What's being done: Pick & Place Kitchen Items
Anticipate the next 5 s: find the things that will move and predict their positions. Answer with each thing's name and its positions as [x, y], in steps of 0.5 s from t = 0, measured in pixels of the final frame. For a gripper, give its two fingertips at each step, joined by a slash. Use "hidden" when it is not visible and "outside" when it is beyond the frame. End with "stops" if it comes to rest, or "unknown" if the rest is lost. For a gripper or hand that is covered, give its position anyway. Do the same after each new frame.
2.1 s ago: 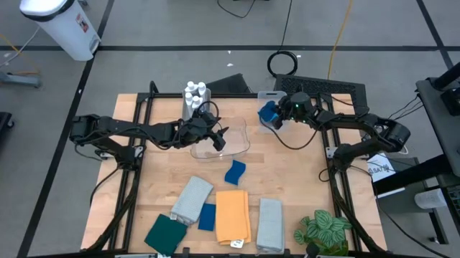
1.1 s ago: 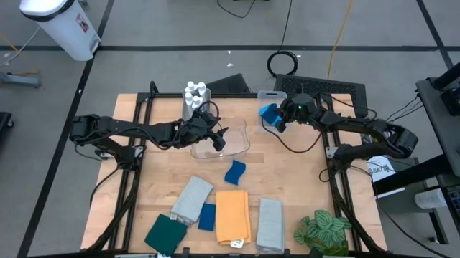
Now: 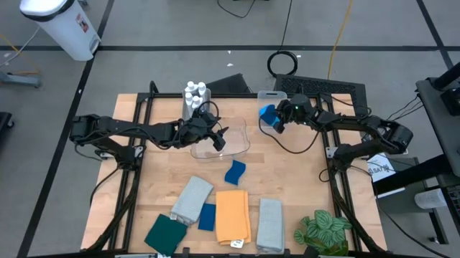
wide clear plastic container: [220, 139] [220, 139] [220, 139] [220, 139] [220, 139] [220, 139] [220, 139] [223, 138] [228, 136] [232, 135] [232, 135]
robot's left gripper: [221, 118]/[229, 127] [221, 117]/[228, 127] [221, 118]/[229, 127] [221, 118]/[228, 127] [227, 126]/[232, 136] [210, 167]/[211, 178] [182, 153]/[186, 158] [191, 143]/[193, 145] [200, 132]/[201, 133] [208, 132]/[209, 133] [232, 176]/[232, 176]
robot's right gripper: [273, 108]/[273, 108] [273, 108]/[273, 108] [275, 105]/[278, 100] [267, 107]/[274, 98] [262, 109]/[269, 99] stops

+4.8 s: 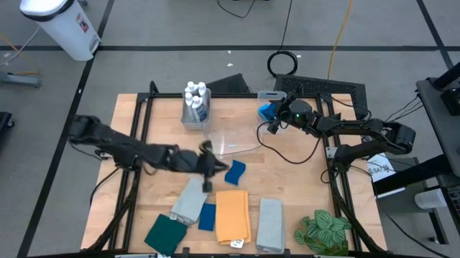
wavy blue sponge: [235, 172] [235, 172] [235, 172] [235, 172] [236, 172] [240, 172] [241, 171] [240, 171] [240, 170] [238, 147] [236, 132]
robot's left gripper: [229, 166]/[229, 167] [236, 179]/[235, 185] [228, 174]/[225, 183] [231, 172]/[226, 181] [230, 170]/[224, 178] [236, 171]/[230, 177] [236, 173]/[232, 177] [234, 177]/[234, 177] [235, 175]/[235, 176] [239, 154]/[239, 154] [234, 138]/[234, 138]
robot's right gripper: [263, 109]/[269, 100] [263, 110]/[269, 100] [262, 109]/[269, 99] [262, 109]/[268, 99] [262, 109]/[268, 99] [262, 109]/[268, 99] [262, 109]/[268, 99] [262, 109]/[268, 99] [261, 110]/[267, 100] [261, 117]/[266, 106] [259, 139]/[260, 127]

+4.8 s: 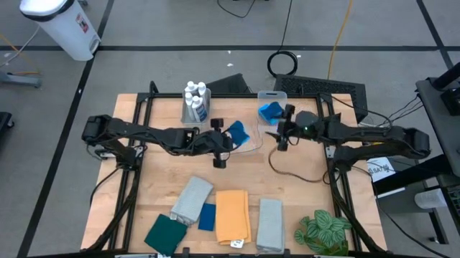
wavy blue sponge: [237, 133] [234, 130] [236, 138] [236, 138] [251, 124] [266, 112] [270, 109] [269, 108] stops
robot's left gripper: [235, 140]/[235, 140] [232, 137]/[232, 137] [234, 143]/[234, 143] [236, 144]/[236, 144] [231, 129]/[233, 136] [224, 130]/[228, 138] stops
robot's right gripper: [265, 130]/[268, 118] [248, 140]/[249, 130] [241, 143]/[241, 134] [240, 141]/[240, 140] [249, 132]/[249, 132] [274, 105]/[274, 105] [275, 102]/[275, 102] [274, 99]/[274, 99] [271, 102]/[273, 98] [270, 105]/[274, 98] [275, 106]/[279, 100]

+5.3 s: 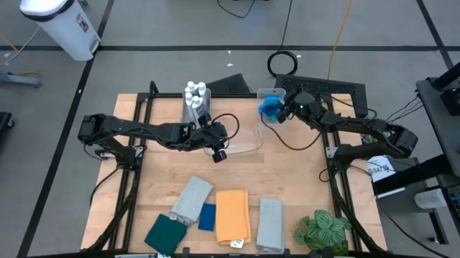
wavy blue sponge: [272, 103] [269, 94] [269, 92] [269, 92] [269, 92] [268, 92] [267, 93] [265, 94] [264, 94] [267, 96] [270, 98]
robot's right gripper: [279, 97]/[285, 93] [279, 94]/[285, 89] [278, 90]/[284, 85] [270, 77]/[274, 74] [272, 81]/[279, 77] [267, 84]/[272, 80] [267, 83]/[272, 80] [267, 83]/[270, 80] [267, 82]/[267, 82] [275, 83]/[275, 83] [278, 84]/[278, 84]

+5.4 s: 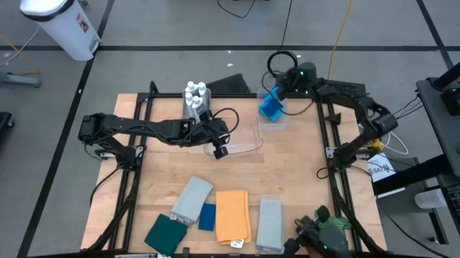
rectangular blue sponge: [207, 216] [207, 216] [207, 216] [207, 216] [207, 216] [207, 216] [207, 216] [207, 216] [211, 205] [218, 186] [224, 173]
robot's left gripper: [227, 128]/[230, 135] [227, 128]/[230, 135] [228, 129]/[230, 136] [228, 129]/[230, 136] [228, 129]/[230, 136] [217, 176]/[215, 182] [212, 198]/[209, 210] [210, 203]/[207, 212] [209, 205]/[209, 205] [216, 182]/[216, 182] [224, 151]/[224, 151]
robot's right gripper: [280, 78]/[280, 78] [279, 94]/[279, 94] [283, 81]/[283, 81] [277, 96]/[277, 96] [271, 108]/[271, 108] [266, 113]/[266, 113] [260, 123]/[260, 123] [256, 136]/[256, 136] [256, 139]/[256, 139] [263, 133]/[263, 133] [257, 142]/[257, 136]

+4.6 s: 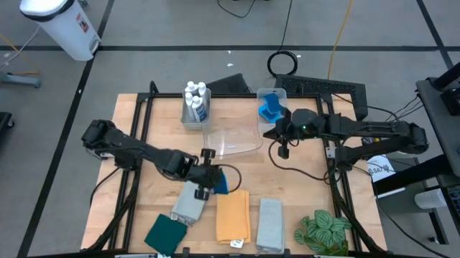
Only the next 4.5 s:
rectangular blue sponge: [220, 183] [225, 170] [229, 158] [234, 147] [237, 143] [240, 139] [253, 125] [266, 111] [271, 106] [271, 106]
robot's left gripper: [218, 176]/[218, 176] [225, 147]/[225, 147] [229, 139]/[229, 139] [229, 141]/[229, 141] [232, 142]/[232, 144] [223, 132]/[223, 140] stops
robot's right gripper: [263, 134]/[263, 134] [253, 145]/[254, 136] [238, 145]/[239, 133] [231, 142]/[231, 134] [232, 144]/[232, 143] [240, 133]/[240, 133] [262, 93]/[262, 93] [272, 94]/[272, 94] [274, 97]/[274, 97] [272, 98]/[275, 94]

